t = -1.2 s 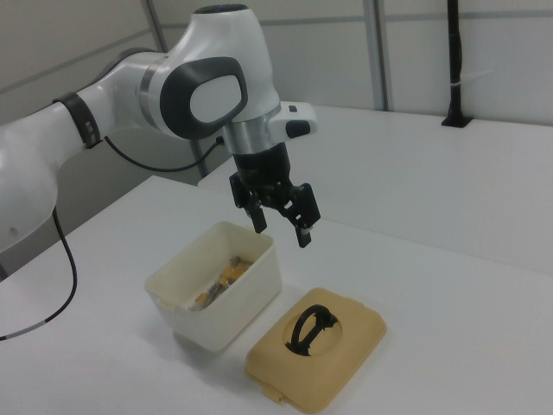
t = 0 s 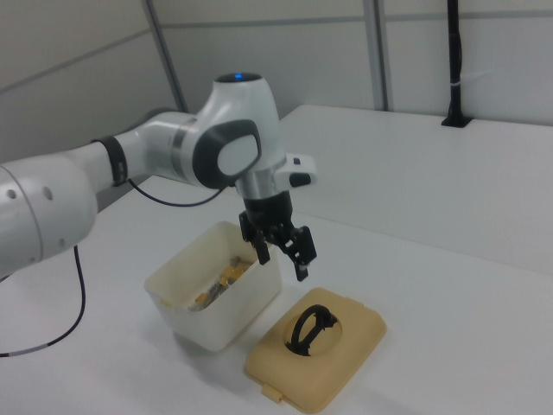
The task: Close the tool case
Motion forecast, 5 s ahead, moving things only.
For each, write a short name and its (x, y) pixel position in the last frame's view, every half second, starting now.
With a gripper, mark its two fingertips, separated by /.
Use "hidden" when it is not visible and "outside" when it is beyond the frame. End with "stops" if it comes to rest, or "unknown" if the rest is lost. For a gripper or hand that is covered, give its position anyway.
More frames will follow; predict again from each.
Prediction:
tan lid with black handle: (315, 348) (315, 348) (315, 348) (318, 343) (324, 335) (329, 328) (309, 300) (289, 271) (257, 263) (220, 261) (204, 266)
gripper: (302, 278)/(268, 264) (316, 305)/(282, 291) (321, 320)/(289, 308) (317, 325)/(300, 318) (311, 323)/(307, 322) (318, 301)/(314, 299) (309, 275)/(305, 273) (281, 243)/(277, 241) (238, 231)/(234, 229) (208, 236)/(205, 235) (189, 241)/(186, 240)

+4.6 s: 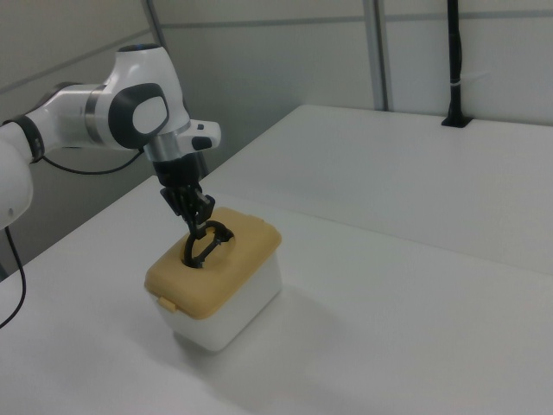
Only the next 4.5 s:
tan lid with black handle: (213, 260) (202, 267) stops
gripper: (202, 237)/(199, 236) (190, 244)/(187, 242) (191, 243)/(188, 242) (202, 242)/(187, 235) (205, 228)/(178, 217) (220, 226)/(189, 215) (271, 238)/(235, 223) (289, 250)/(251, 232) stops

